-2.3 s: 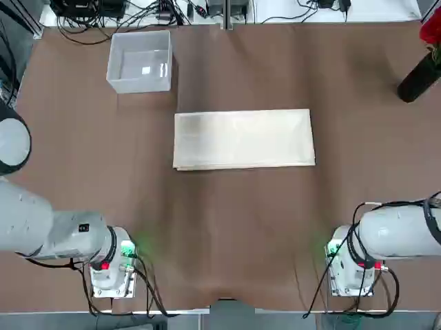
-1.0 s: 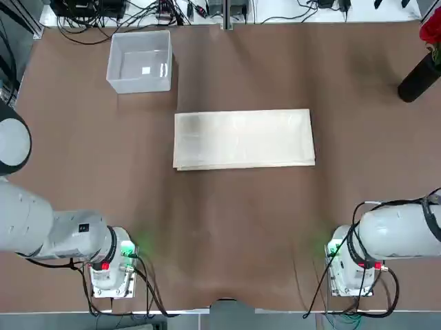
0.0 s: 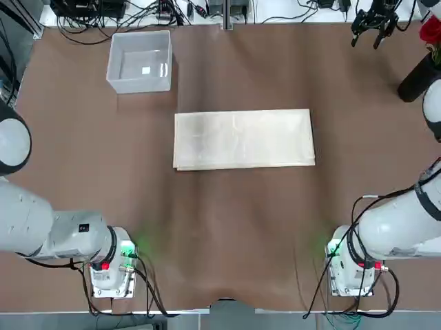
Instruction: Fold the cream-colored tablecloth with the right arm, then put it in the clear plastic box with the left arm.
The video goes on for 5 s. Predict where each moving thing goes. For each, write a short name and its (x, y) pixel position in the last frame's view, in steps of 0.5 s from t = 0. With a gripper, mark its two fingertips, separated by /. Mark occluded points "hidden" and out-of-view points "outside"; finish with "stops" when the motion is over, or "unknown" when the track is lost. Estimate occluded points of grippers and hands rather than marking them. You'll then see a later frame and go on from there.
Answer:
right gripper: (353, 47)/(376, 49) (338, 69)/(358, 74) (326, 88)/(344, 94) (318, 99)/(336, 105) (310, 109)/(327, 115) (306, 122)/(323, 129) (304, 131)/(320, 136) (300, 131)/(316, 137) (298, 134)/(314, 139) stops

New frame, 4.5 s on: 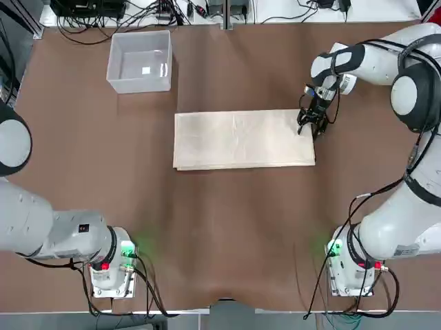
cream-colored tablecloth: (244, 139) (244, 139) (244, 139) (243, 139) (244, 139) (246, 137) (248, 134) (253, 131) (257, 127) (257, 126) (255, 124)
right gripper: (298, 135)/(314, 140) (300, 136)/(313, 140) (302, 138)/(309, 139) (303, 138)/(307, 138) (303, 137)/(305, 137) (304, 130)/(307, 130) (306, 122)/(308, 122) (308, 113)/(310, 113) (310, 104)/(312, 104) (307, 98)/(309, 98) (301, 91)/(303, 91)

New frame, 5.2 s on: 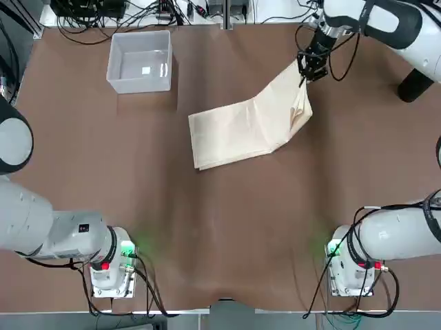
cream-colored tablecloth: (254, 123) (247, 126) (240, 129) (234, 131) (231, 133) (229, 134) stops
right gripper: (299, 87)/(301, 87) (287, 93)/(289, 93) (273, 101)/(275, 101) (263, 102)/(265, 102) (253, 105)/(256, 105) (245, 111)/(247, 111) (242, 114)/(244, 114) (238, 112)/(240, 112) (236, 115)/(238, 115) (232, 120)/(234, 120) (230, 125)/(232, 125)

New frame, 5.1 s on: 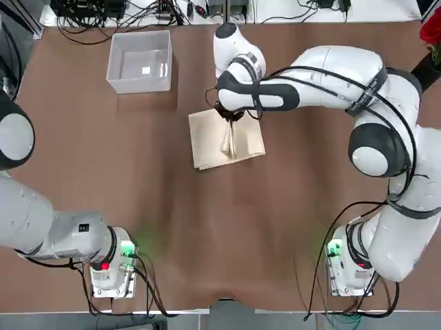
left gripper: outside outside outside outside outside outside outside (96, 52)/(118, 47) (114, 90)/(134, 85) (136, 111)/(154, 105) (165, 126)/(182, 120)
right gripper: (229, 126)/(232, 126) (227, 128)/(230, 128) (225, 128)/(228, 128) (222, 125)/(227, 126) (219, 120)/(228, 123) (217, 114)/(227, 117) (222, 99)/(233, 103) (229, 82)/(240, 86) (252, 56)/(263, 59) (279, 34)/(290, 37) (307, 16)/(320, 19)

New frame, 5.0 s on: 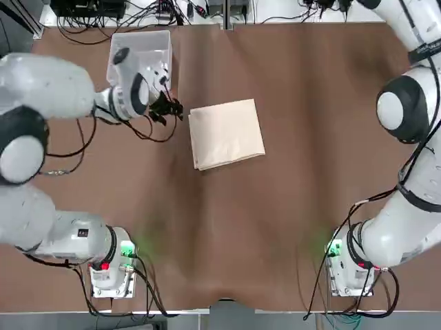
cream-colored tablecloth: (227, 134) (227, 134) (227, 134) (227, 134) (227, 133) (227, 132) (227, 133) (205, 133) (188, 131) (185, 131) (185, 129)
left gripper: (165, 126)/(182, 120) (177, 130)/(192, 124) (184, 134)/(199, 128) (189, 135)/(203, 129) (197, 129)/(206, 124) (200, 126)/(202, 126) (198, 125)/(200, 124) (180, 112)/(182, 111) (167, 105)/(170, 105) (165, 104)/(167, 104) (165, 102)/(167, 102)
right gripper: (307, 16)/(320, 19) (331, 11)/(345, 12) (354, 8)/(368, 7) (371, 3)/(385, 3) outside outside outside outside outside outside outside

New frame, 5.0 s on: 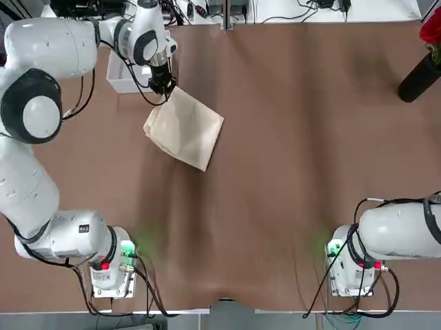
cream-colored tablecloth: (185, 129) (187, 126) (192, 130) (197, 134) (200, 137) stops
left gripper: (165, 102)/(167, 102) (171, 97)/(173, 97) (183, 101)/(185, 101) (194, 106)/(196, 106) (204, 117)/(206, 117) (209, 122)/(212, 122) (209, 120)/(223, 121) (209, 103)/(229, 104) (209, 92)/(229, 91) (204, 89)/(225, 89) (197, 89)/(216, 92)

